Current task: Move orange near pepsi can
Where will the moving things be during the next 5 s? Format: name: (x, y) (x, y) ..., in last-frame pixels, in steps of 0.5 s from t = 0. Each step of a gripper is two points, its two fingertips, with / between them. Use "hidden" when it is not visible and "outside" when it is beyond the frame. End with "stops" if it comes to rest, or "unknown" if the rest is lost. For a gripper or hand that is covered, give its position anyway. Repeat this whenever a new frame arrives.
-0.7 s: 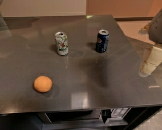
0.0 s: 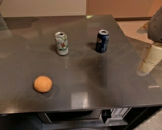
robot gripper: (141, 74)/(138, 31) (124, 76)/(121, 34) (108, 78)/(104, 37) (93, 81)/(88, 42) (81, 88)/(74, 49) (71, 93)/(63, 54) (66, 94)/(59, 57) (60, 96)/(53, 59) (54, 99)/(47, 61) (48, 103)/(42, 65) (45, 102)/(40, 72)

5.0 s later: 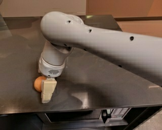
orange: (43, 84) (44, 84) (53, 78) (65, 69) (78, 60) (90, 57) (103, 54) (108, 52) (110, 51) stops
robot gripper: (45, 102)/(40, 72) (45, 95)/(42, 75) (53, 87)/(51, 70) (65, 78)/(65, 62) (77, 69)/(78, 54) (88, 65)/(89, 51) (98, 61)/(100, 48) (103, 59)/(105, 47) (105, 58)/(107, 46) stops

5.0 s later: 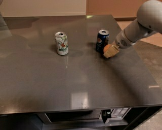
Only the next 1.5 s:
robot gripper: (106, 57)/(108, 45) (107, 58)/(109, 44) (109, 58)/(111, 43) (110, 59)/(112, 42)

